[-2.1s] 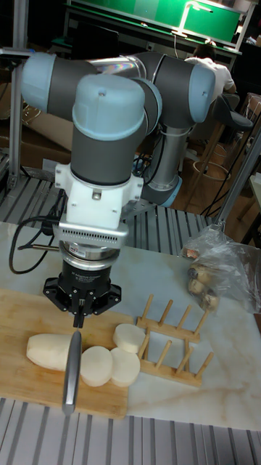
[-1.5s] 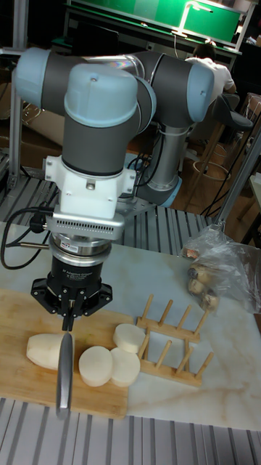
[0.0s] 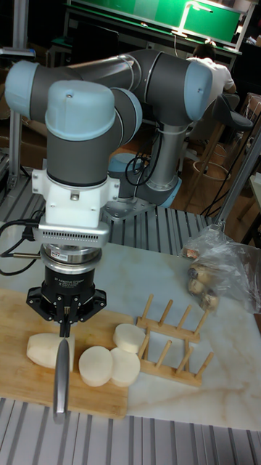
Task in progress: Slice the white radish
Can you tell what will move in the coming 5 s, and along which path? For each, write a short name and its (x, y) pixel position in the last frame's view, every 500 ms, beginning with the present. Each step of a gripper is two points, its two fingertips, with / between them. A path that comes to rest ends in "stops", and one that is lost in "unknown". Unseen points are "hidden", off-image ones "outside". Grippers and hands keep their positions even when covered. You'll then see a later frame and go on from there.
steel kitchen knife: (63, 360) (62, 365) (62, 368) (64, 369) (65, 370) (66, 373) (65, 377) (65, 381) (67, 388) (68, 391) (69, 391)
peeled white radish: (52, 352) (52, 352) (52, 351) (55, 349) (58, 346) (58, 346) (56, 347) (54, 348) (56, 355) (56, 359) (56, 360)
black two-finger gripper: (62, 336)/(67, 337) (61, 341)/(67, 341) (62, 343)/(67, 344) (64, 344)/(69, 344) (66, 344)/(71, 345) (66, 346)/(72, 347) (66, 349)/(71, 350) (65, 352)/(71, 353) (66, 358)/(72, 359) stops

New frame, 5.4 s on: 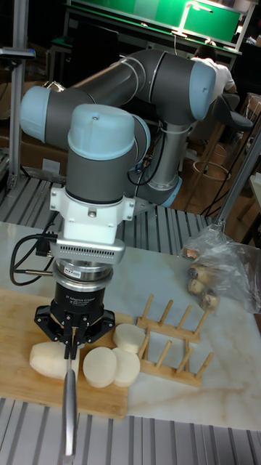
steel kitchen knife: (70, 391) (69, 384) (68, 378) (67, 378) (67, 378) (66, 379) (66, 380) (66, 381) (65, 382) stops
black two-finger gripper: (66, 358)/(73, 359) (67, 353)/(73, 354) (67, 349)/(72, 349) (67, 349)/(72, 350) (67, 350)/(72, 351) (66, 351)/(72, 351) (66, 351)/(71, 352) (66, 353)/(71, 354) (66, 354)/(71, 355) stops

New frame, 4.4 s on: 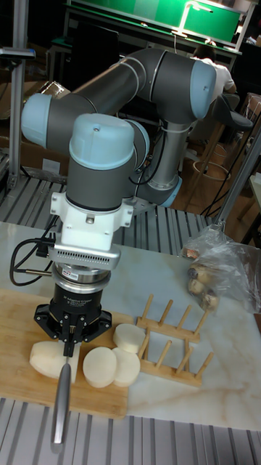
steel kitchen knife: (64, 383) (64, 384) (64, 385) (64, 386) (64, 388) (63, 389) (63, 390) stops
black two-finger gripper: (66, 355)/(71, 356) (65, 356)/(70, 357) (65, 357)/(70, 358) (65, 358)/(70, 359) (65, 360)/(70, 360) (64, 361)/(70, 361) (64, 361)/(69, 362) stops

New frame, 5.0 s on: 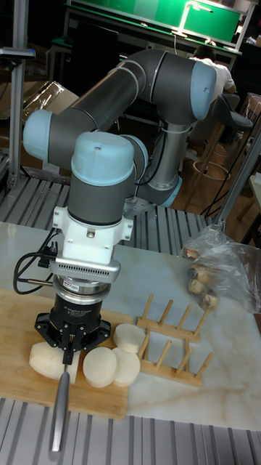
steel kitchen knife: (63, 391) (63, 391) (63, 391) (64, 391) (64, 391) (66, 386) (69, 377) stops
peeled white radish: (55, 362) (55, 362) (55, 362) (55, 362) (55, 362) (57, 357) (59, 349) stops
black two-finger gripper: (65, 363)/(70, 364) (65, 363)/(70, 364) (65, 364)/(70, 364) (65, 364)/(70, 364) (65, 364)/(71, 364) (67, 359)/(72, 359) (69, 350)/(74, 351) stops

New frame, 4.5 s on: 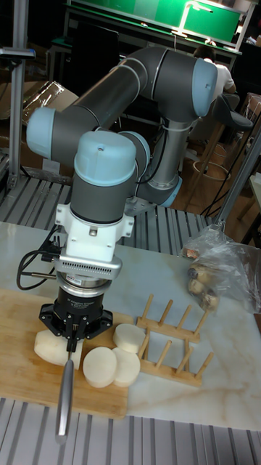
steel kitchen knife: (69, 377) (68, 378) (68, 378) (68, 379) (68, 379) (69, 378) (70, 378) (70, 379) (64, 387) stops
peeled white radish: (59, 349) (59, 349) (59, 349) (59, 349) (59, 349) (59, 348) (59, 348) (58, 348) (56, 353) stops
black two-finger gripper: (69, 351)/(73, 352) (69, 351)/(73, 352) (69, 352)/(73, 352) (69, 352)/(73, 353) (69, 352)/(73, 353) (69, 351)/(74, 352) (69, 350)/(74, 351) (68, 349)/(74, 350) (61, 352)/(75, 353) (63, 346)/(75, 347) (67, 337)/(75, 338)

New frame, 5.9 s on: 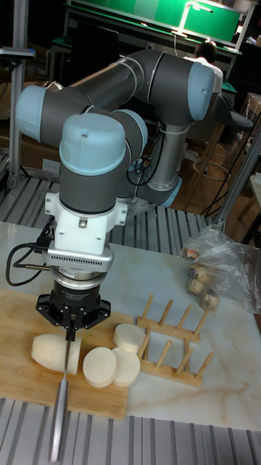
steel kitchen knife: (63, 387) (64, 385) (65, 382) (65, 379) (67, 377) (69, 375) (71, 373) (75, 373) (75, 371) (75, 368) (76, 364)
peeled white radish: (56, 354) (57, 353) (58, 351) (58, 349) (60, 348) (62, 347) (64, 346) (65, 345) (66, 345) (67, 344) (68, 342)
black two-finger gripper: (68, 340)/(73, 341) (68, 339)/(73, 340) (69, 338)/(74, 339) (70, 337)/(75, 338) (71, 336)/(76, 337) (73, 335)/(78, 336) (75, 334)/(80, 335) (75, 334)/(87, 335) (77, 332)/(85, 333) (78, 330)/(84, 330) (80, 327)/(84, 328)

